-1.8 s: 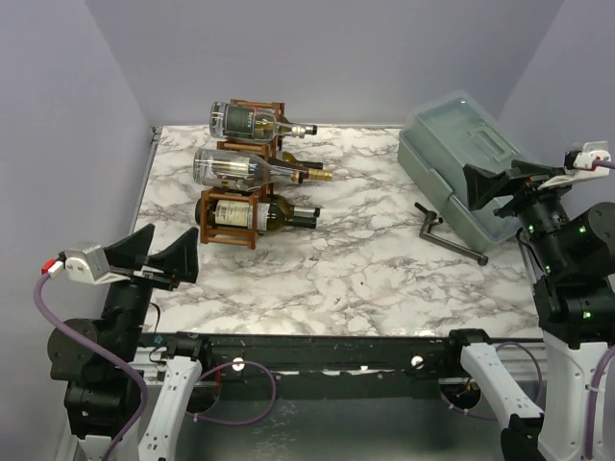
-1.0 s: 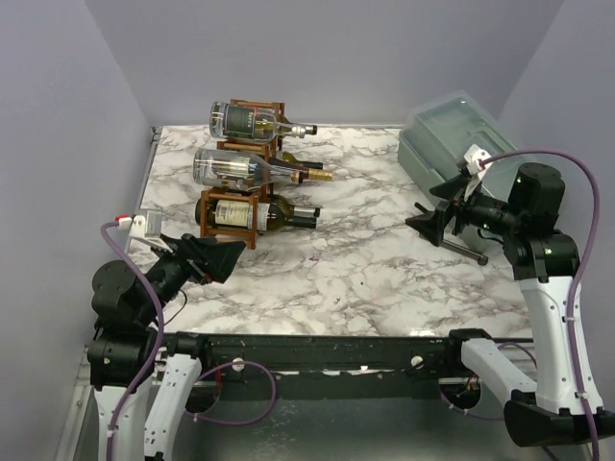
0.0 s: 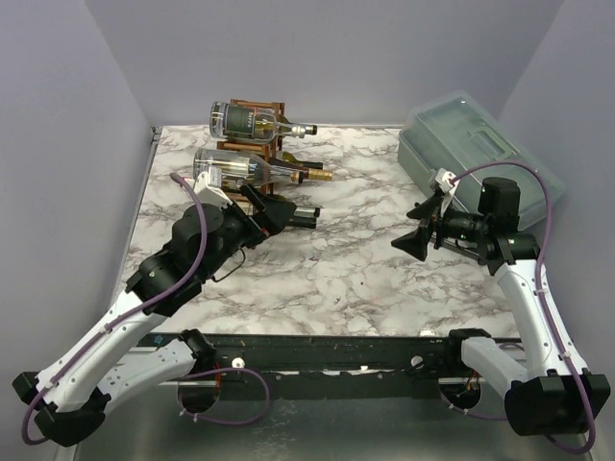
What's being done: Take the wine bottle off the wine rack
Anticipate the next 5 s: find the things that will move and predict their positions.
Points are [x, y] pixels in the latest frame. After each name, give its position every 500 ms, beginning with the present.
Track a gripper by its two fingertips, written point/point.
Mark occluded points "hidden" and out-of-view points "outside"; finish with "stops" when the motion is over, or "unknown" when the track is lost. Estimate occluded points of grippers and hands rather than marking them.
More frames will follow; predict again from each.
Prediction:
robot's left gripper: [267, 217]/[293, 204] [276, 190]/[298, 160] [289, 186]/[310, 154] [279, 189]/[295, 156] [281, 189]/[294, 159] [281, 185]/[289, 157] [278, 186]/[284, 163] [278, 183]/[282, 168] [280, 185]/[284, 173] [281, 183]/[286, 171] [284, 187]/[291, 175]

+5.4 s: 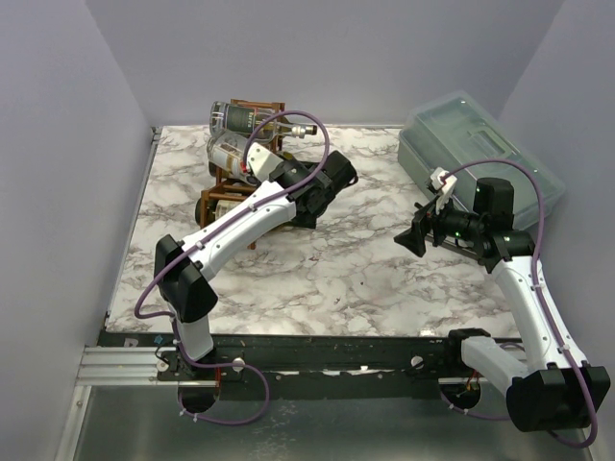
robot's left gripper: [280, 187]/[288, 176] [271, 191]/[278, 180] [266, 191]/[273, 179] [258, 188]/[266, 177] [246, 183]/[256, 174] [245, 183]/[255, 175] [245, 184]/[255, 176] [247, 187]/[258, 179] [251, 191]/[261, 183] [252, 193]/[263, 185] [253, 196]/[272, 181]
robot's right gripper: [396, 237]/[415, 214] [395, 238]/[414, 214] [395, 239]/[414, 215] [394, 240]/[413, 216] [379, 240]/[386, 212] [338, 212]/[338, 179] [295, 196]/[295, 162] [270, 190]/[269, 152] [260, 191]/[260, 153] [254, 194]/[254, 158] [253, 194]/[253, 159]

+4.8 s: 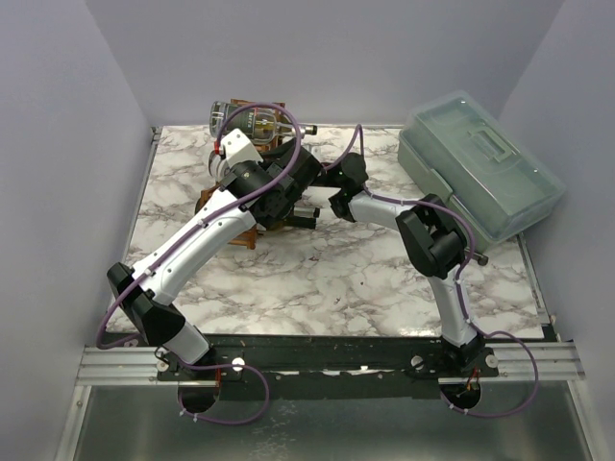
robot's left gripper: [251, 194]/[263, 185] [253, 197]/[276, 178] [234, 195]/[268, 176] [229, 176]/[272, 185] [239, 178]/[260, 217] [259, 174]/[269, 206] [263, 172]/[269, 194] [266, 173]/[270, 184] [264, 168]/[268, 179] [261, 158]/[266, 170] [249, 139]/[258, 149]
robot's right gripper: [253, 194]/[253, 159] [253, 194]/[253, 159] [253, 194]/[253, 159] [253, 194]/[253, 159] [253, 194]/[253, 159] [253, 194]/[253, 159] [253, 194]/[253, 159] [252, 193]/[253, 158] [253, 189]/[253, 152] [262, 182]/[260, 146] [262, 179]/[260, 144]

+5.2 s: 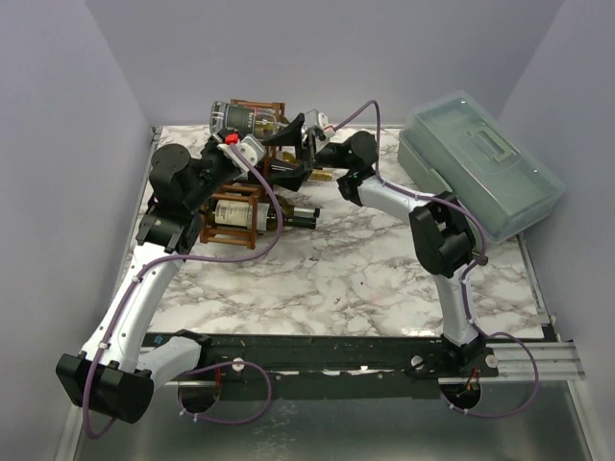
clear glass bottle with black cap: [233, 159] [229, 156] [229, 154] [251, 172] [284, 201] [315, 228] [342, 221] [362, 207] [370, 183] [368, 163] [370, 152]
robot's left gripper: [241, 127]/[251, 137] [235, 119]/[246, 128] [224, 101]/[237, 110] [247, 118]/[258, 127] [284, 142]/[293, 153] [337, 193]/[340, 205] [368, 203]/[367, 216] [388, 183]/[388, 196] [395, 152]/[397, 163] [389, 131]/[393, 140] [383, 120]/[389, 128]
robot's right gripper: [263, 178]/[262, 144] [273, 170]/[270, 135] [291, 168]/[291, 134] [329, 203]/[331, 166] [340, 218]/[344, 184] [385, 196]/[402, 173] [393, 184]/[416, 171] [399, 173]/[426, 168] stops

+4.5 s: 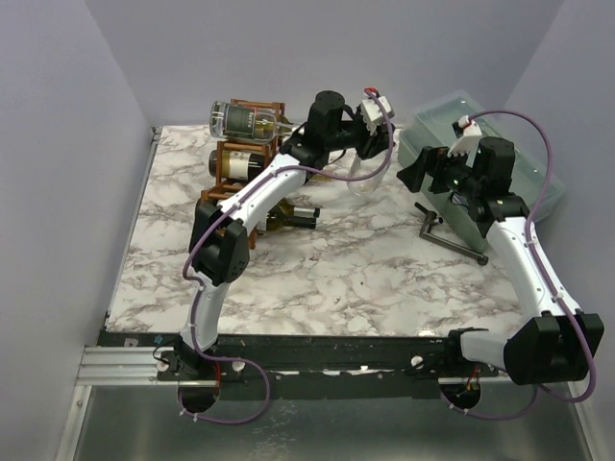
clear glass bottle with black cap: [368, 163] [370, 151] [374, 142] [373, 144] [373, 146] [373, 150] [371, 150] [364, 138] [346, 128] [279, 118] [208, 136]
robot's left gripper: [389, 131]/[393, 141] [383, 121]/[389, 128] [381, 101]/[389, 106] [377, 104]/[385, 108] [375, 106]/[384, 111] [376, 112]/[385, 116] [379, 120]/[387, 125] [376, 103]/[385, 109] [360, 81]/[370, 88] [287, 60]/[300, 66] [184, 73]/[198, 74]
robot's right gripper: [399, 173]/[427, 170] [399, 173]/[427, 170] [399, 174]/[426, 171] [399, 174]/[426, 171] [399, 174]/[426, 171] [399, 174]/[426, 171] [399, 174]/[426, 171] [398, 176]/[425, 170] [394, 181]/[419, 170] [393, 183]/[417, 172] [390, 186]/[413, 175]

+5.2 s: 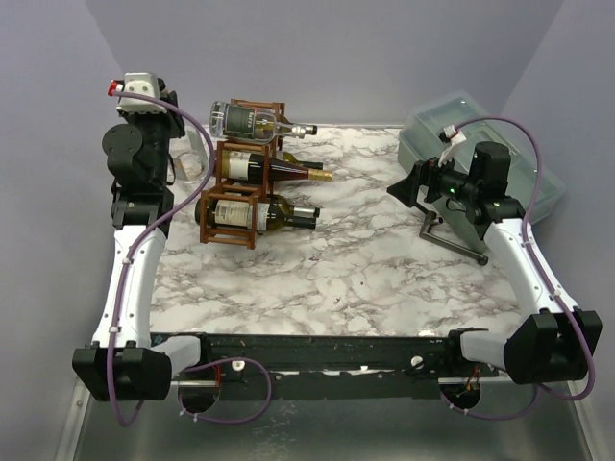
clear glass bottle with black cap: [184, 146] [171, 159] [170, 156] [171, 145] stops
robot's left gripper: [156, 90]/[170, 89] [130, 116]/[143, 113] [146, 116]/[157, 115] [148, 101]/[158, 100] [155, 109]/[165, 108] [132, 92]/[166, 90] [114, 117]/[150, 105] [141, 161]/[165, 140] [173, 178]/[189, 159] [186, 205]/[211, 191] [182, 217]/[210, 206]
robot's right gripper: [389, 188]/[412, 177] [388, 189]/[411, 179] [386, 194]/[407, 181] [383, 204]/[401, 191] [384, 205]/[402, 193] [384, 206]/[401, 194] [385, 205]/[402, 191] [386, 206]/[403, 189] [385, 209]/[399, 188] [349, 175]/[352, 138] [293, 160]/[294, 125]

